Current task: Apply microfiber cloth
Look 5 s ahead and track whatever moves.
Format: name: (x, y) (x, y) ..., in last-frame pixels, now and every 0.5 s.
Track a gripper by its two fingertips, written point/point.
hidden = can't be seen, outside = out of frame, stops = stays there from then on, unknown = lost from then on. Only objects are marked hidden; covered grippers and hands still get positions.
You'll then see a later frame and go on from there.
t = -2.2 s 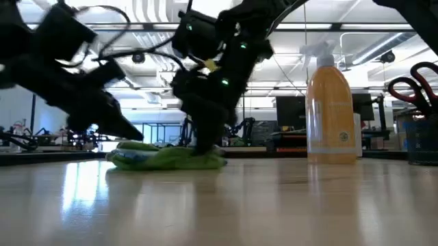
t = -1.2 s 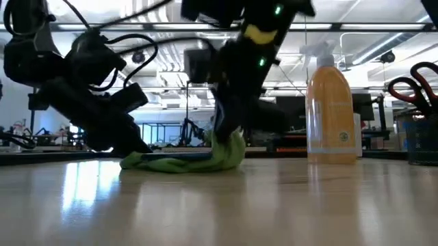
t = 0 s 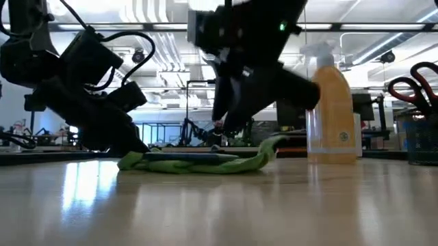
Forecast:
green microfiber cloth: (200, 161) (198, 163) (197, 163) (200, 157) (200, 157) (202, 159) (205, 158) (210, 158) (209, 159) (209, 159) (214, 160)
black tablet: (189, 158) (177, 152) (171, 150) (194, 134) (192, 130) (188, 123) (200, 126) (212, 111) (227, 70) (258, 90) (260, 110)
left gripper: (151, 152)/(146, 155) (149, 152)/(145, 155) (147, 152)/(143, 155) (146, 152)/(142, 155) (145, 152)/(141, 155) (160, 142)/(155, 147) (167, 138)/(162, 143) (164, 138)/(160, 141) (153, 125)/(151, 128) (177, 122)/(167, 133) (196, 143)/(179, 158)
right gripper: (214, 121)/(227, 135) (205, 143)/(212, 152) (192, 146)/(197, 158) (152, 128)/(157, 138) (149, 119)/(154, 128) (143, 96)/(148, 104) (150, 100)/(155, 108) (157, 87)/(162, 94) (179, 35)/(184, 42) (212, 64)/(217, 70) (211, 91)/(215, 97)

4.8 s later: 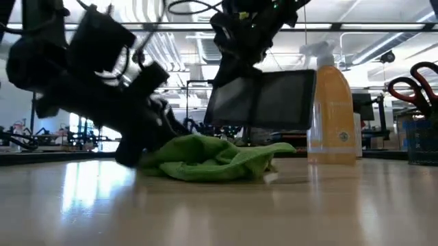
green microfiber cloth: (209, 159) (220, 161) (226, 136) (232, 111) (224, 104) (213, 101) (223, 101) (247, 102) (263, 99) (250, 118) (201, 106)
black tablet: (262, 100) (258, 124) (239, 113) (220, 101) (215, 100) (213, 102) (218, 101) (226, 99) (224, 91) (232, 93) (232, 94)
left gripper: (194, 138)/(171, 159) (198, 150)/(190, 158) (217, 119)/(210, 127) (236, 88)/(230, 96) (230, 81)/(225, 89) (218, 80)/(213, 87) (229, 79)/(224, 86) (255, 77)/(251, 86) (268, 68)/(263, 77) (241, 84)/(236, 95) (203, 83)/(198, 93)
right gripper: (213, 81)/(217, 87) (209, 106)/(212, 112) (199, 89)/(203, 95) (189, 72)/(195, 78) (187, 68)/(192, 74) (185, 67)/(191, 73) (189, 66)/(194, 73) (196, 65)/(201, 72) (193, 59)/(199, 66) (193, 67)/(199, 74) (193, 69)/(198, 76)

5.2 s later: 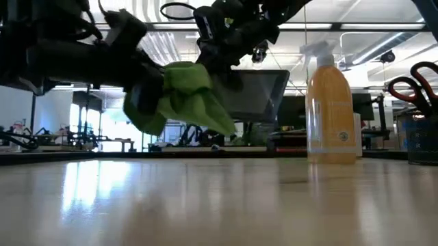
green microfiber cloth: (178, 98) (151, 92) (167, 101) (183, 109) (178, 122) (163, 109) (173, 101) (198, 96) (142, 112) (151, 87) (194, 75)
black tablet: (231, 94) (223, 67) (225, 72) (228, 78) (227, 65) (224, 69) (222, 76) (221, 79) (221, 66) (220, 72) (221, 75)
left gripper: (188, 81)/(183, 90) (170, 76)/(166, 85) (180, 81)/(176, 90) (189, 87)/(186, 95) (181, 90)/(177, 100) (166, 72)/(162, 81) (178, 67)/(173, 76) (205, 68)/(200, 76) (151, 77)/(147, 86) (164, 60)/(160, 69) (216, 57)/(212, 66)
right gripper: (192, 68)/(198, 75) (179, 50)/(184, 56) (183, 53)/(189, 59) (188, 56)/(194, 62) (185, 50)/(190, 55) (183, 52)/(188, 58) (183, 57)/(189, 63) (183, 57)/(188, 64) (179, 45)/(185, 51) (183, 55)/(188, 61) (185, 56)/(190, 62)

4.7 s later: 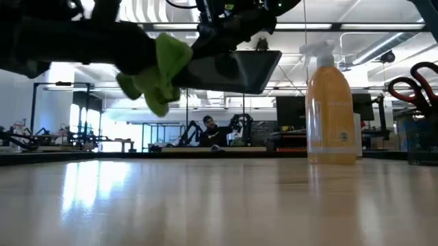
green microfiber cloth: (156, 74) (219, 75) (225, 75) (231, 75) (218, 68) (217, 62) (242, 76) (203, 79) (171, 78) (186, 80) (200, 88)
black tablet: (221, 71) (221, 77) (220, 76) (219, 75) (218, 75) (223, 76) (248, 80) (218, 82) (190, 84) (195, 89) (205, 93)
left gripper: (174, 57)/(170, 65) (244, 57)/(240, 66) (250, 55)/(246, 64) (257, 53)/(253, 62) (238, 50)/(233, 59) (233, 48)/(228, 57) (258, 60)/(254, 69) (216, 62)/(212, 71) (183, 60)/(178, 68) (199, 60)/(195, 69) (212, 66)/(207, 74)
right gripper: (184, 55)/(190, 60) (185, 57)/(190, 64) (184, 56)/(189, 62) (183, 54)/(188, 60) (182, 53)/(188, 59) (185, 54)/(190, 60) (206, 59)/(212, 65) (186, 48)/(192, 55) (169, 40)/(175, 47) (174, 48)/(180, 55) (178, 56)/(183, 62)

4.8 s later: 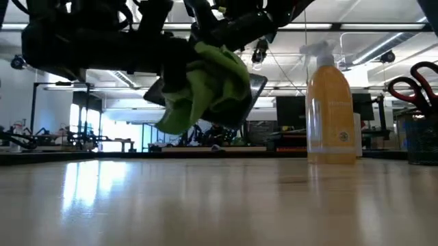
green microfiber cloth: (205, 87) (193, 89) (180, 91) (204, 95) (229, 89) (206, 85) (200, 95) (199, 104) (224, 112) (250, 119) (227, 110)
black tablet: (207, 94) (202, 92) (198, 89) (199, 89) (201, 89) (201, 90) (203, 94) (204, 96) (204, 95) (203, 93) (207, 94)
left gripper: (216, 66)/(211, 74) (206, 66)/(201, 74) (196, 66)/(191, 74) (218, 66)/(213, 75) (235, 55)/(229, 65) (208, 55)/(204, 64) (203, 69)/(198, 78) (202, 81)/(197, 90) (223, 85)/(218, 95) (244, 90)/(239, 100) (224, 85)/(218, 95)
right gripper: (179, 57)/(184, 64) (177, 53)/(182, 60) (175, 48)/(181, 55) (175, 47)/(181, 54) (176, 47)/(181, 54) (176, 49)/(181, 55) (175, 52)/(181, 59) stops

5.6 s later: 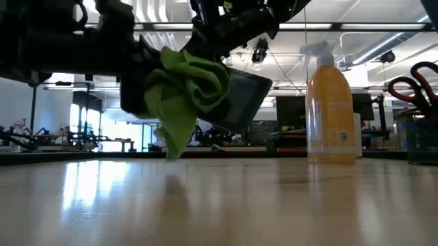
green microfiber cloth: (185, 94) (214, 116) (243, 110) (243, 97) (237, 100) (198, 121) (164, 137) (147, 139) (155, 136) (163, 133) (161, 131)
black tablet: (212, 96) (211, 94) (213, 91) (214, 94) (220, 97) (226, 97) (236, 90) (239, 88) (239, 76) (237, 67) (234, 68)
left gripper: (186, 75)/(181, 85) (213, 92)/(208, 102) (237, 84)/(232, 94) (237, 72)/(232, 82) (233, 73)/(228, 83) (194, 97)/(189, 108) (162, 114)/(156, 124) (152, 119)/(147, 128) (169, 110)/(161, 120) (169, 84)/(169, 106) (149, 55)/(163, 94)
right gripper: (177, 54)/(183, 61) (174, 55)/(180, 62) (178, 54)/(184, 61) (177, 56)/(182, 63) (180, 59)/(185, 66) (182, 59)/(188, 65) (185, 54)/(190, 60) (185, 53)/(190, 59) (187, 39)/(192, 44) (188, 28)/(192, 33) (185, 28)/(190, 33)

